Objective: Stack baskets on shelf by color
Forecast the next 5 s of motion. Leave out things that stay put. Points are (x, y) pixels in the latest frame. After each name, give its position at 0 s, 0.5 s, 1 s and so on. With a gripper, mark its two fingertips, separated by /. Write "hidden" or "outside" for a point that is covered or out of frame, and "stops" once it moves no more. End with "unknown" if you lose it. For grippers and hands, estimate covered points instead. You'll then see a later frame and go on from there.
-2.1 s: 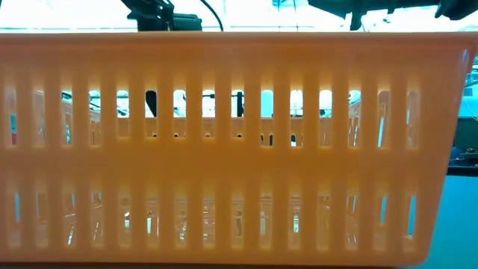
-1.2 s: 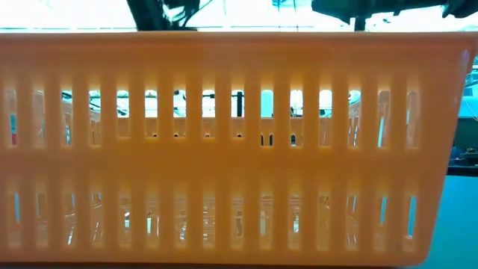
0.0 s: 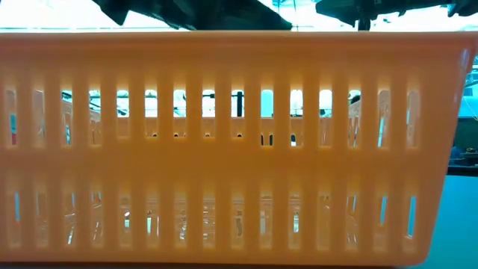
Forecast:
red slotted basket: hidden hidden hidden hidden hidden hidden (465, 82) (424, 102) (322, 84) (196, 16) (197, 42)
left gripper: (288, 60)/(310, 60) (354, 74)/(377, 74) (414, 85)/(437, 82) (443, 107)/(468, 104) (446, 120)/(471, 118) (444, 124)/(470, 122) (434, 103)/(458, 101) (384, 84)/(406, 82) outside outside outside
right gripper: (359, 42)/(367, 42) (363, 32)/(371, 31) (366, 30)/(373, 29) (366, 30)/(373, 28) (366, 30)/(373, 28) (366, 30)/(373, 28) (368, 28)/(375, 26) (371, 25)/(378, 24) (371, 24)/(378, 23) (370, 24)/(377, 22) (370, 20)/(377, 19)

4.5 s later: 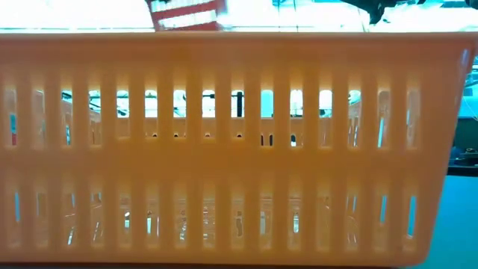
red slotted basket: (188, 12) (197, 45) (207, 77) (208, 102) (208, 110) (208, 110) (208, 107) (209, 103) (209, 100) (208, 103) (208, 110)
left gripper: outside outside (183, 75)/(196, 72) (183, 94)/(194, 91) (184, 102)/(194, 99) (184, 101)/(195, 98) (185, 97)/(196, 94) (187, 93)/(198, 90) (188, 88)/(199, 85) (187, 91)/(197, 88) (184, 99)/(195, 96)

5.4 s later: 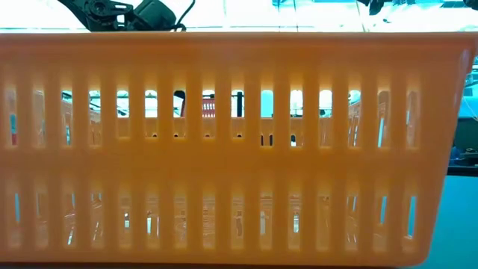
left gripper: (182, 102)/(193, 99) (184, 100)/(194, 97) (181, 105)/(192, 102) (174, 114)/(185, 111) (165, 123)/(177, 120) (156, 136)/(169, 133) (146, 147)/(164, 146) (135, 126)/(165, 126) (148, 77)/(178, 72) (198, 67)/(228, 60) (245, 96)/(275, 89)

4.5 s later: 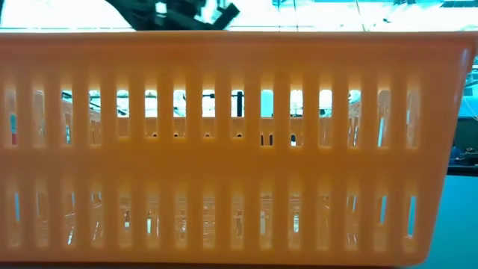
left gripper: (198, 67)/(228, 60) (245, 96)/(275, 89) (293, 125)/(323, 118) (307, 136)/(334, 130) (314, 142)/(335, 137) (307, 149)/(326, 146) (280, 153)/(300, 149) (277, 140)/(300, 138) (298, 107)/(320, 109) (249, 85)/(274, 86) (161, 75)/(191, 71)
right gripper: outside outside outside outside outside outside outside outside (368, 19)/(385, 19) (367, 36)/(386, 38) (368, 63)/(391, 67)

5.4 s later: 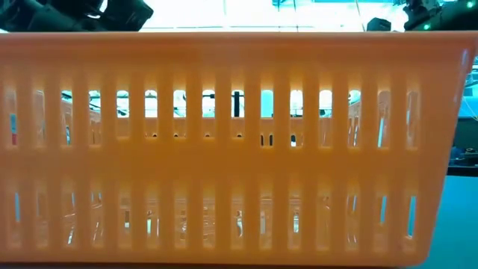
dark blue slotted basket: hidden hidden hidden hidden hidden hidden hidden (323, 105) (318, 105) (314, 105) hidden
left gripper: (119, 75)/(149, 71) (123, 75)/(153, 71) (131, 75)/(161, 71) (131, 75)/(161, 71) (131, 75)/(161, 71) (131, 75)/(161, 71) (200, 86)/(225, 81) (288, 101)/(306, 93) (288, 105)/(303, 100) (277, 106)/(290, 102) (227, 92)/(239, 90)
right gripper: (377, 75)/(400, 78) (366, 82)/(396, 82) (340, 86)/(370, 86) (374, 120)/(401, 120) (381, 133)/(407, 133) (381, 137)/(398, 137) (358, 123)/(372, 125) (329, 105)/(342, 108) (327, 104)/(342, 108) (325, 99)/(342, 105) (327, 81)/(346, 90)

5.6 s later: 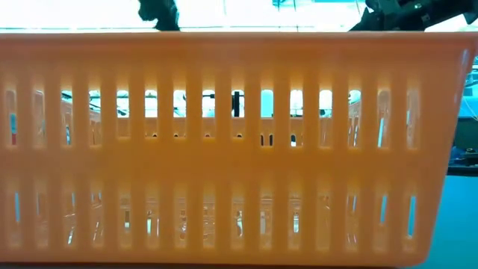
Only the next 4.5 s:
large orange slotted basket: (226, 148) (226, 148) (226, 148) (226, 148) (226, 148) (226, 148) (226, 148) (223, 147) (218, 144) (215, 148)
dark blue slotted basket: hidden (152, 114) (145, 131) (146, 129) (149, 121) hidden hidden hidden hidden hidden
left gripper: (166, 75)/(178, 75) (147, 103)/(158, 101) (136, 120)/(148, 118) (136, 118)/(148, 116) (134, 114)/(151, 112) (120, 110)/(147, 108) (104, 87)/(133, 86) (77, 118)/(116, 114) (41, 142)/(96, 137) (51, 142)/(103, 142)
right gripper: (329, 60)/(351, 71) (329, 60)/(351, 71) (329, 60)/(351, 71) (329, 60)/(351, 71) (329, 60)/(351, 71) (328, 52)/(351, 63) (325, 33)/(350, 43) (320, 28)/(349, 36) (313, 30)/(351, 34) (310, 30)/(354, 35)

